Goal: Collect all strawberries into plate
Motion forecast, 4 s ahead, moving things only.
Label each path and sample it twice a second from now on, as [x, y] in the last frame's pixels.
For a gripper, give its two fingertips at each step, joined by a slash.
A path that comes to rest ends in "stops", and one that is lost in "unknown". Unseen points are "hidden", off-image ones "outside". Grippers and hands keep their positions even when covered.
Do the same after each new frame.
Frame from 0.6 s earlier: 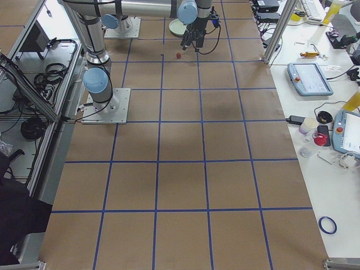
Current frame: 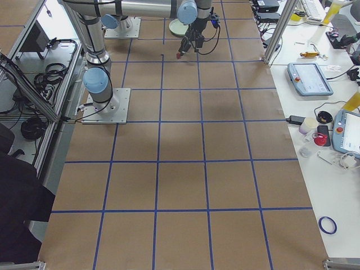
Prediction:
red strawberry: [178, 56] [180, 46] [182, 36] [184, 27] [183, 27] [181, 28] stops
robot's left gripper: [179, 52]/[180, 56] [179, 53]/[179, 55] [184, 42]/[184, 44] [186, 24]/[185, 26] [183, 20]/[182, 22] [190, 15]/[188, 21] [200, 4]/[201, 12] outside/[199, 7] outside/[192, 4]

